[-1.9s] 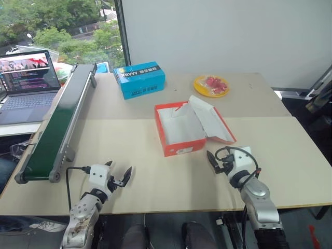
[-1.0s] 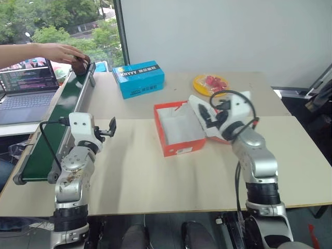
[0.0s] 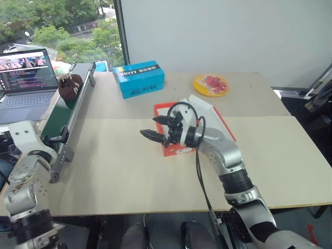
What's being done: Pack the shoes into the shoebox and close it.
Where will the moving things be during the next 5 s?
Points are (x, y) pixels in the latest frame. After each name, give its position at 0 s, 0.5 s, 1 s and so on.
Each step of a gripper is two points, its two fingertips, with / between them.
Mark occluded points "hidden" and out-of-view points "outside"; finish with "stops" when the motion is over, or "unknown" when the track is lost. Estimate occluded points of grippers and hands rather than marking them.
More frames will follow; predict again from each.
brown shoe with white laces: (70, 87) (64, 100) (55, 118) (70, 115) (109, 111) (148, 106) (179, 103) (182, 113) (187, 120) (189, 122) (190, 125)
left gripper: (35, 125)/(65, 126) (36, 128)/(64, 132) (41, 123)/(67, 129) (56, 120)/(78, 125) (95, 114)/(114, 122) (133, 109)/(150, 119) (160, 107)/(180, 121) (148, 115)/(166, 125) (142, 121)/(159, 129) (139, 124)/(157, 132) (137, 127)/(155, 134)
right gripper: (140, 131)/(153, 119) (143, 136)/(155, 123) (151, 135)/(164, 123) (156, 136)/(169, 125) (168, 121)/(178, 112) (179, 105)/(187, 100) (187, 93)/(192, 90) (184, 104)/(187, 97) (185, 111)/(189, 103) (185, 112)/(190, 105) (184, 114)/(191, 107)

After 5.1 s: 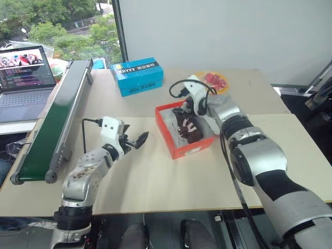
brown shoe with white laces: hidden hidden (79, 66) (71, 79) (64, 94) (56, 110) (51, 123) (41, 103) (101, 80) (158, 83) (174, 85)
left gripper: (130, 125)/(149, 132) (79, 128)/(104, 131) (50, 123)/(77, 126) (50, 120)/(77, 123) (45, 116)/(70, 119) (42, 109)/(64, 113) (40, 119)/(57, 124) (30, 99)/(47, 102) (90, 79)/(104, 82) (147, 80)/(159, 84) (164, 84)/(176, 87)
right gripper: (172, 110)/(184, 105) (165, 131)/(176, 117) (145, 133)/(158, 119) (142, 131)/(154, 118) (144, 130)/(156, 117) (146, 129)/(158, 115) (148, 128)/(161, 114) (151, 127)/(164, 113) (161, 91)/(177, 84) (177, 72)/(189, 74) (181, 76)/(190, 75)

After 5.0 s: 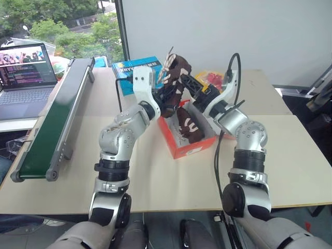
brown shoe with white laces: (174, 85) (174, 91) (177, 87) (181, 89) (181, 99) (182, 109) (176, 112) (179, 122) (180, 129) (176, 132) (173, 133)
red shoebox with hinged lid: (194, 127) (194, 127) (194, 127) (194, 127) (194, 127) (194, 127) (194, 127) (194, 128) (194, 128) (189, 128) (187, 128)
left gripper: (164, 84)/(176, 87) (165, 89)/(177, 92) (167, 94)/(184, 97) (161, 99)/(182, 104) (140, 103)/(161, 108) (119, 108)/(140, 113) (115, 110)/(135, 115) (115, 111)/(135, 116) (116, 112)/(136, 117) (116, 114)/(136, 118) (118, 116)/(138, 121)
right gripper: (181, 76)/(190, 75) (182, 80)/(189, 79) (184, 76)/(191, 75) (187, 77)/(193, 75) (184, 87)/(190, 84) (181, 96)/(186, 92) (176, 100)/(181, 96) (177, 111)/(182, 107) (176, 120)/(182, 117) (164, 130)/(170, 126) (163, 129)/(169, 125)

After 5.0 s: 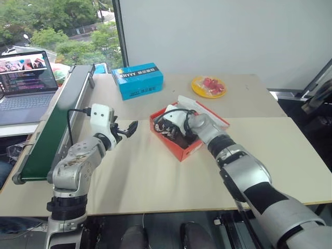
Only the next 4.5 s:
red shoebox with hinged lid: (187, 128) (188, 126) (188, 125) (187, 125) (187, 125) (195, 115) (189, 120) (183, 124) stops
left gripper: (118, 116)/(138, 121) (119, 116)/(140, 122) (131, 116)/(149, 126) (149, 117)/(163, 132) (150, 112)/(164, 127) (146, 112)/(161, 127) (142, 115)/(158, 130) (138, 119)/(154, 132) (134, 120)/(151, 133) (134, 124)/(151, 138)
right gripper: (163, 129)/(169, 125) (169, 122)/(174, 115) (190, 115)/(201, 107) (226, 141)/(228, 135) (212, 140)/(216, 135) (220, 121)/(224, 118) (199, 123)/(203, 120) (178, 124)/(182, 122) (179, 124)/(183, 121) (189, 121)/(193, 119)

